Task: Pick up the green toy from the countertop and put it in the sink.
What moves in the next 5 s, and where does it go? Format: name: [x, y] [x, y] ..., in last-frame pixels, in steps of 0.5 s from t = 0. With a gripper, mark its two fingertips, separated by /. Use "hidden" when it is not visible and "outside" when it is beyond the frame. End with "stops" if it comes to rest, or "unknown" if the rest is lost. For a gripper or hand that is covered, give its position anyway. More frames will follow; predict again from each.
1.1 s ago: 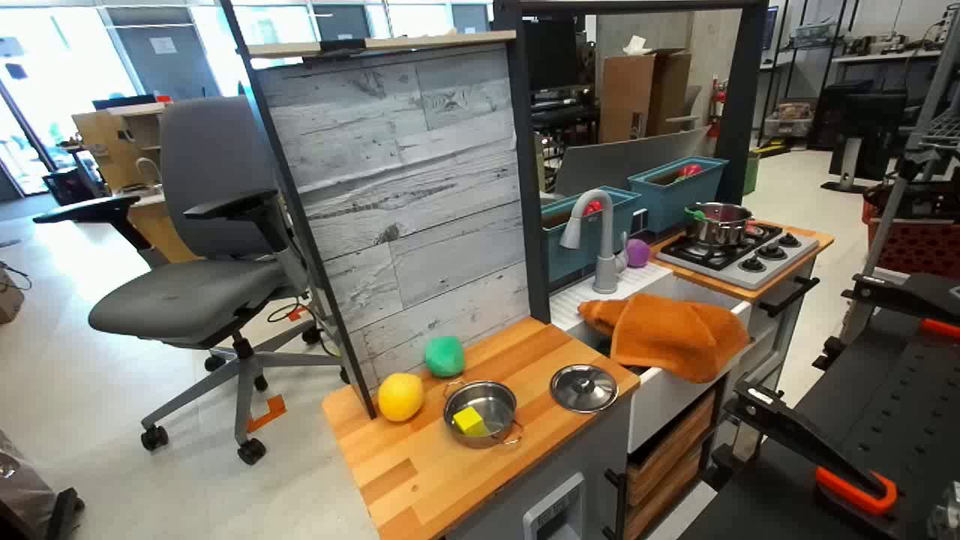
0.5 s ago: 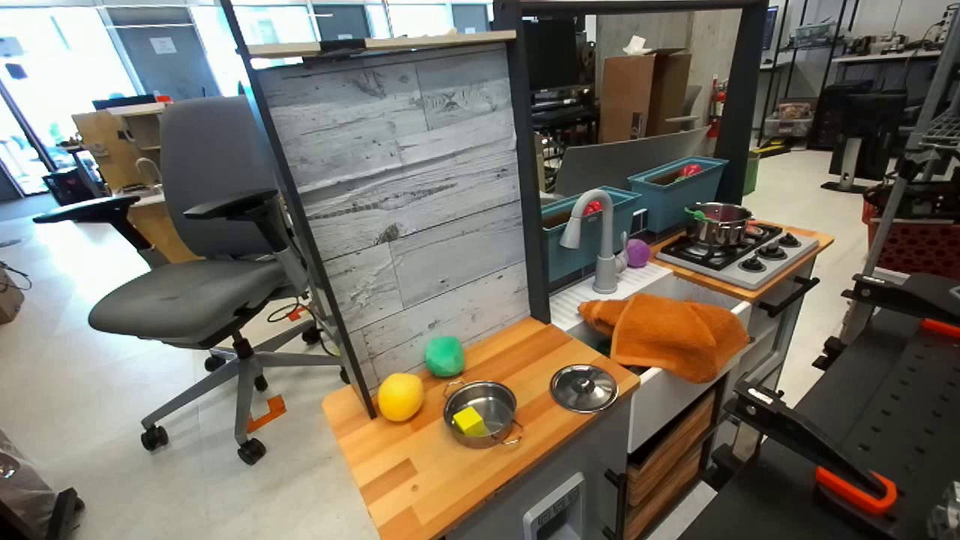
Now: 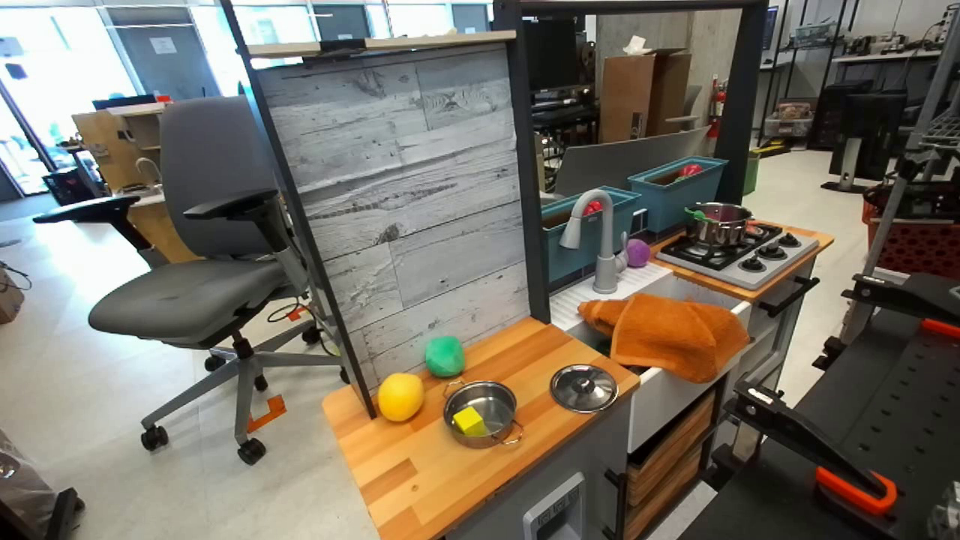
gripper: outside outside outside outside outside [726, 121]/[686, 145] [598, 174]/[548, 206] [535, 189]/[486, 222] [523, 236]/[480, 272] [516, 293]/[478, 331] [489, 318]/[456, 357]

